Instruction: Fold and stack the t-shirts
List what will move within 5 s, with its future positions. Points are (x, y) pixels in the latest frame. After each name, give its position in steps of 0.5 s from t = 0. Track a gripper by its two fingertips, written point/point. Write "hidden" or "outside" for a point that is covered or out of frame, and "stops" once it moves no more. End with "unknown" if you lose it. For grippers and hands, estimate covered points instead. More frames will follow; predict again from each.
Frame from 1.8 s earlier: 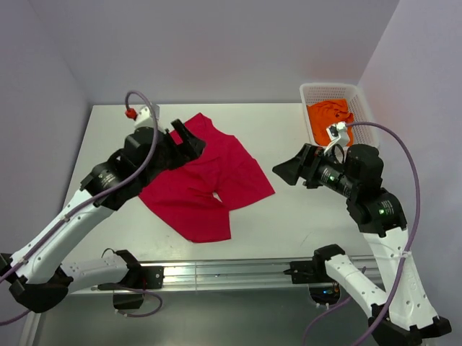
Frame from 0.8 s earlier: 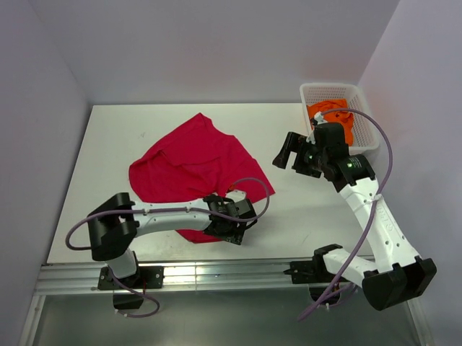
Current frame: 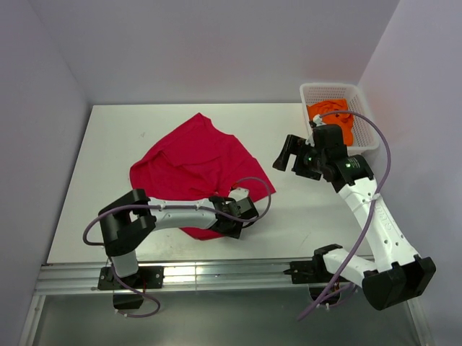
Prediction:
red t-shirt: (200, 175) (200, 174) (199, 172) (200, 168) (201, 163) (207, 160) (232, 166) (221, 144) (216, 95) (216, 113) (219, 178)
robot's left gripper: (224, 230)/(233, 233) (226, 222)/(226, 222) (192, 224)/(192, 224) (186, 222)/(186, 222) (182, 217)/(182, 217) (170, 162)/(170, 162) (117, 111)/(117, 111) (140, 78)/(140, 78) (90, 18)/(90, 18) (132, 142)/(132, 142) (127, 207)/(147, 191)
robot's right gripper: (275, 165)/(297, 171) (271, 164)/(292, 171) (263, 175)/(283, 183) (260, 183)/(279, 191) (267, 190)/(267, 190) (281, 138)/(281, 138) (322, 87)/(322, 87) (290, 68)/(290, 68) (326, 11)/(326, 11) (280, 141)/(280, 141) (281, 191)/(299, 204)

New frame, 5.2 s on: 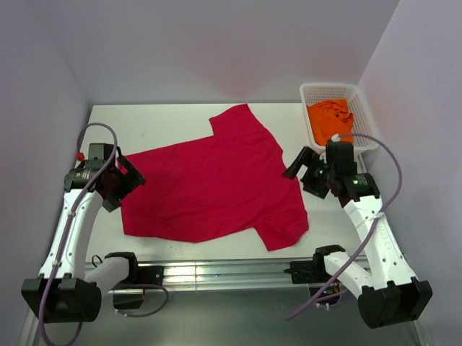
red t-shirt: (219, 184) (219, 184) (219, 184) (215, 175) (210, 170) stops
robot's left gripper: (122, 203)/(142, 184) (140, 190)/(150, 180) (149, 182)/(149, 181) (151, 156)/(151, 156) (141, 147)/(158, 135) (126, 170)/(138, 161) (133, 188)/(142, 182) (136, 187)/(140, 183) (133, 185)/(138, 182) (132, 192)/(136, 189) (136, 182)/(144, 176)
robot's right gripper: (283, 174)/(303, 187) (263, 145)/(273, 152) (236, 142)/(236, 142) (259, 151)/(259, 151) (256, 133)/(266, 143) (260, 136)/(271, 144) (263, 160)/(275, 168) (264, 162)/(276, 170) (264, 163)/(276, 171) (262, 164)/(274, 172) (259, 165)/(271, 172)

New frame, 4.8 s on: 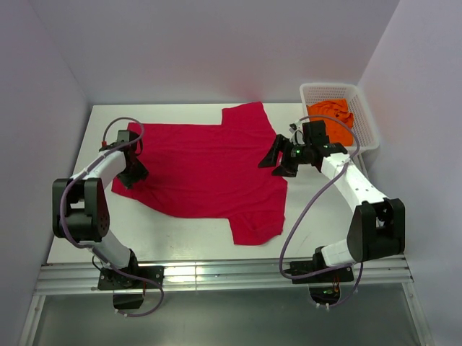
red t-shirt: (209, 170) (209, 170) (209, 170) (209, 170) (209, 170) (205, 176) (202, 179) stops
robot's left gripper: (133, 187)/(142, 180) (138, 184)/(146, 179) (140, 184)/(144, 181) (141, 185)/(142, 184) (141, 184)/(141, 184) (133, 188)/(133, 188) (130, 199)/(130, 199) (132, 200)/(133, 200) (143, 208)/(146, 205) (139, 203)/(145, 199) (139, 205)/(145, 201)

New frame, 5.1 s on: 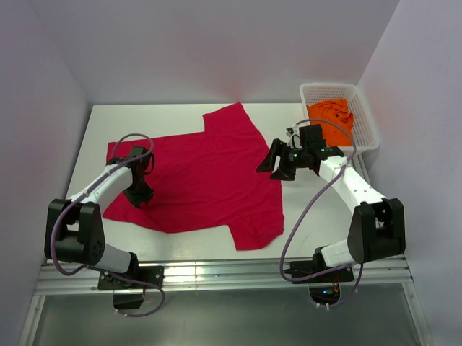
robot's left gripper: (140, 207)/(145, 203) (140, 213)/(146, 210) (141, 219)/(141, 219) (138, 223)/(138, 223) (128, 245)/(134, 220) (128, 219)/(139, 203) (130, 211)/(141, 200) (131, 211)/(140, 203) (131, 211)/(139, 204) (132, 211)/(138, 206) (134, 210)/(135, 210)

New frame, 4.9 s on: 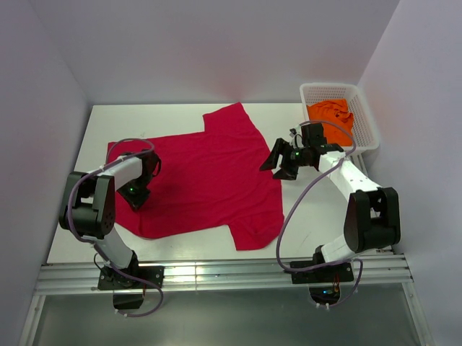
red t-shirt: (199, 182) (199, 182) (198, 183) (197, 184) (196, 185) (196, 185) (195, 177) (194, 171) stops
robot's left gripper: (134, 211)/(135, 209) (131, 213)/(131, 213) (122, 227)/(122, 227) (111, 252)/(119, 231) (86, 209)/(89, 187) (116, 192)/(119, 187) (125, 162)/(126, 160) (122, 156)/(134, 141) (121, 144)/(141, 127) (113, 219)/(130, 200) (104, 222)/(118, 202)
robot's right gripper: (261, 168)/(273, 176) (260, 168)/(272, 176) (258, 168)/(269, 176) (255, 169)/(266, 177) (257, 168)/(268, 176) (258, 156)/(269, 163) (259, 149)/(271, 157) (259, 152)/(275, 161) (276, 139)/(297, 147) (266, 190)/(286, 197) (260, 234)/(280, 240)

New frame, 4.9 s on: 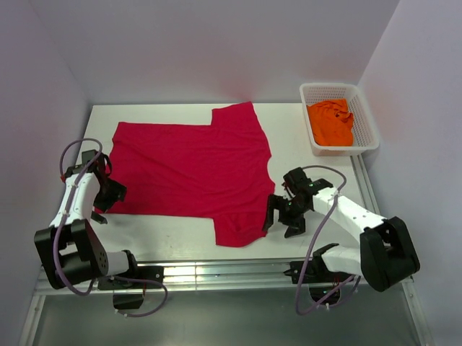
red t-shirt: (193, 171) (193, 171) (193, 171) (193, 170) (193, 170) (193, 169) (193, 169) (193, 169) (193, 169) (194, 166) (192, 157)
robot's left gripper: (106, 222)/(120, 202) (103, 222)/(118, 203) (106, 222)/(122, 204) (107, 224)/(121, 206) (100, 231)/(113, 214) (99, 224)/(111, 208) (93, 210)/(103, 192) (95, 220)/(104, 203) (98, 212)/(98, 211) (99, 210)/(99, 210) (92, 185)/(92, 185)
robot's right gripper: (263, 229)/(284, 236) (254, 233)/(273, 238) (258, 233)/(261, 234) (265, 232)/(265, 232) (261, 222)/(261, 222) (260, 219)/(260, 219) (260, 218)/(260, 218) (262, 216)/(262, 216) (269, 216)/(269, 216) (276, 208)/(276, 208) (267, 177)/(267, 177)

